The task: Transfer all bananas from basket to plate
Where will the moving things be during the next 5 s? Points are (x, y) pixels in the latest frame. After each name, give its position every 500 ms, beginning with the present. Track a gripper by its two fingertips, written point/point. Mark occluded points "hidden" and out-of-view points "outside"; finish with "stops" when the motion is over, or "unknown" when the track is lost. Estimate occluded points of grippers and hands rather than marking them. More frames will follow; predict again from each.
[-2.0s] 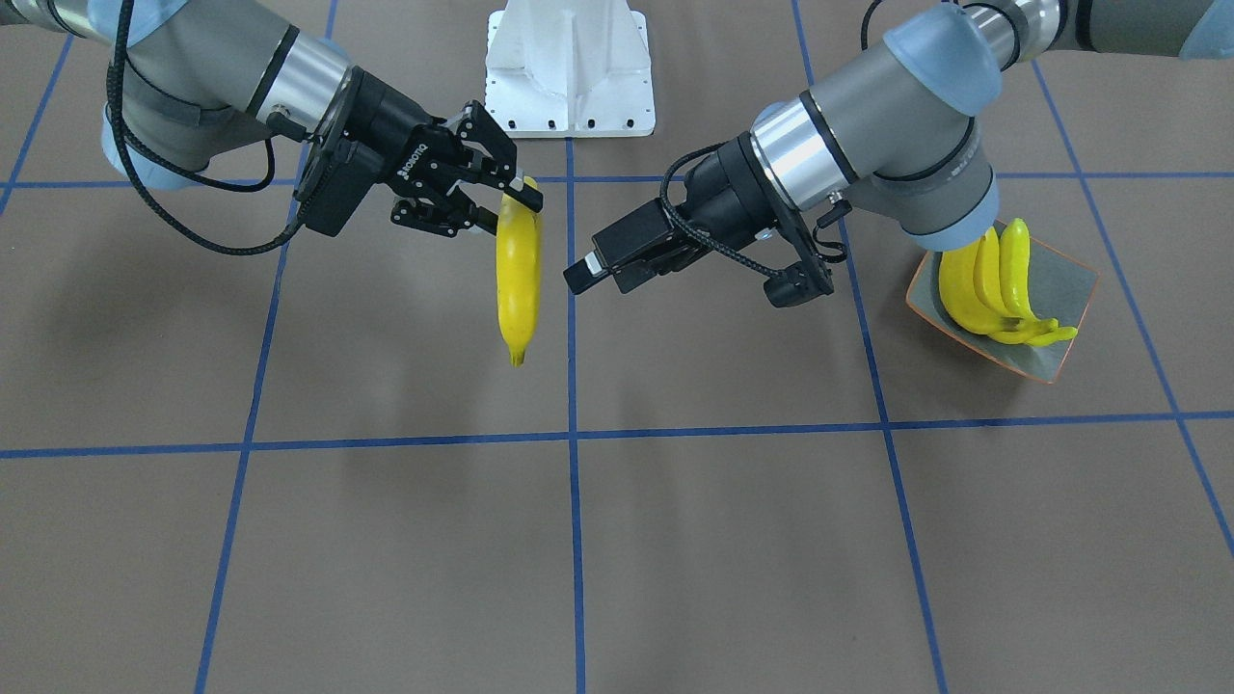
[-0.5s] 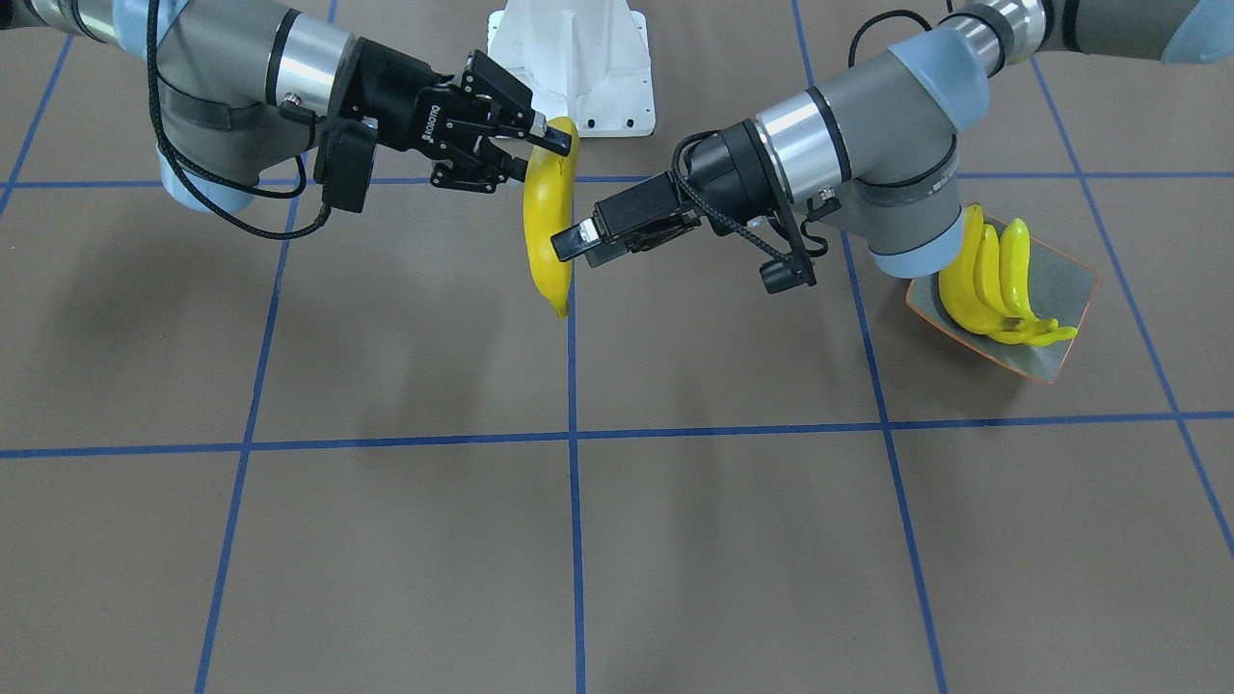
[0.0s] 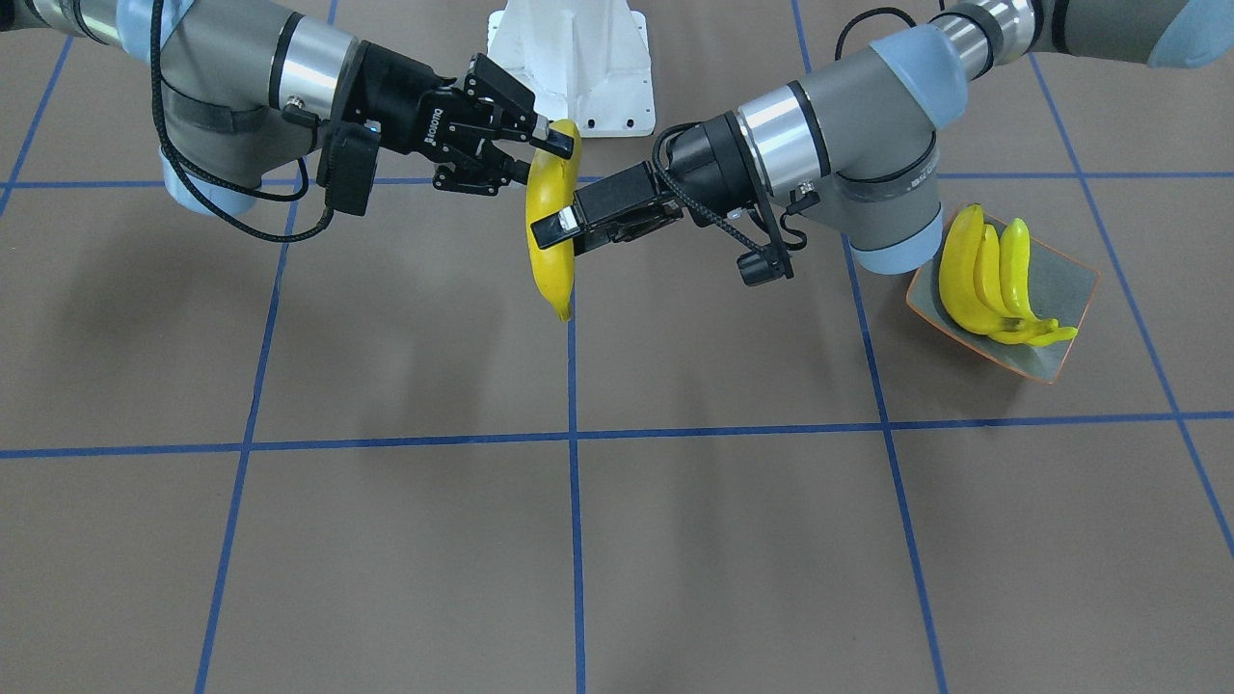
yellow banana: (551, 220) (551, 217) (564, 216) (698, 241) (831, 266) (958, 289) (1012, 288) (1067, 288) (1114, 286) (1087, 277) (1061, 268)
robot's left gripper: (569, 245)/(539, 235) (558, 239)/(529, 230) (547, 241)/(531, 236) (584, 252)/(569, 247) (753, 298)/(741, 292) (963, 307)/(950, 299) (1072, 299)/(1054, 290) (1115, 297)/(1095, 293) (1111, 308)/(1091, 307) (1095, 309)/(1075, 309) (1060, 305)/(1039, 305)
robot's right gripper: (572, 150)/(555, 182) (572, 149)/(555, 181) (572, 145)/(551, 185) (540, 128)/(509, 194) (446, 202)/(416, 254) (397, 274)/(363, 313) (376, 316)/(339, 348) (362, 325)/(326, 355) (346, 329)/(310, 357) (273, 350)/(227, 377) (197, 376)/(133, 404)

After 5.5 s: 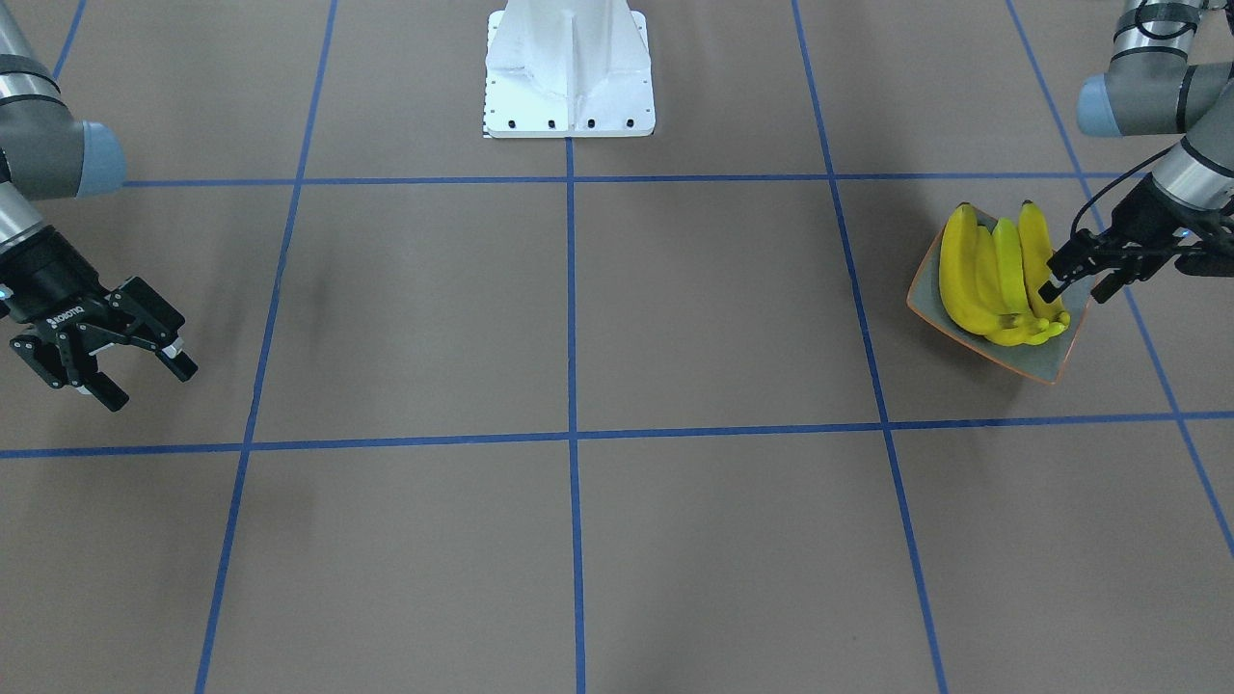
robot's left gripper: (1086, 302)/(1042, 300) (1101, 276)/(1045, 274) (1123, 282)/(1057, 272) (1215, 283)/(1136, 271) outside/(1179, 272) outside/(1173, 265) outside/(1170, 263) outside/(1195, 272) outside/(1188, 264) outside/(1182, 259) outside/(1172, 250)
robot's right gripper: (189, 377)/(124, 405) (167, 379)/(101, 406) outside outside outside outside outside outside outside stops

